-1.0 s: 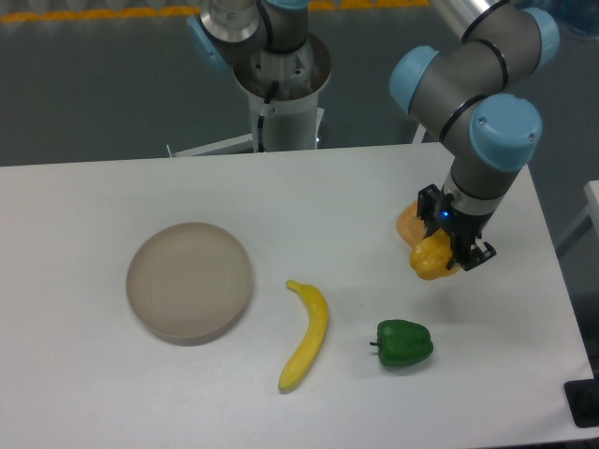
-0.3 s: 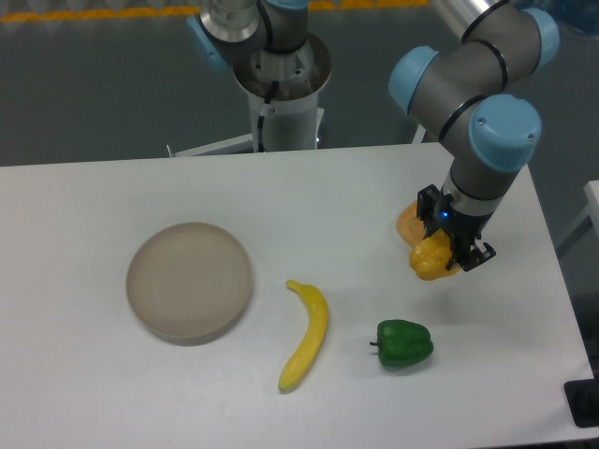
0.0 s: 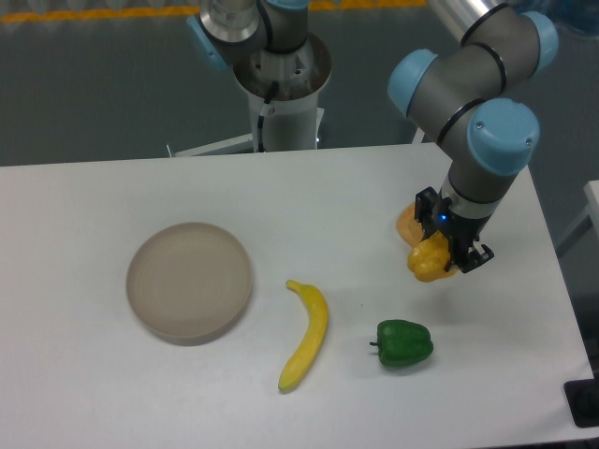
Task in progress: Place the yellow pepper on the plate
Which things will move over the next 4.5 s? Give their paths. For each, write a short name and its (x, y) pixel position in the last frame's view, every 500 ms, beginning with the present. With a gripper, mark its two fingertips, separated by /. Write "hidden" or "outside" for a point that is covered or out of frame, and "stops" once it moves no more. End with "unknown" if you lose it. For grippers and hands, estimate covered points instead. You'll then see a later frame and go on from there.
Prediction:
yellow pepper: (432, 258) (348, 263) (263, 265) (189, 264) (184, 273) stops
gripper: (443, 261)/(432, 249) (375, 269)/(366, 257) (243, 266)/(234, 254) (196, 264)/(188, 253) (199, 287)/(173, 249) (198, 290)/(171, 250) (276, 283)/(240, 249) (380, 283)/(341, 247) (457, 266)/(421, 228) (457, 270)/(422, 232)

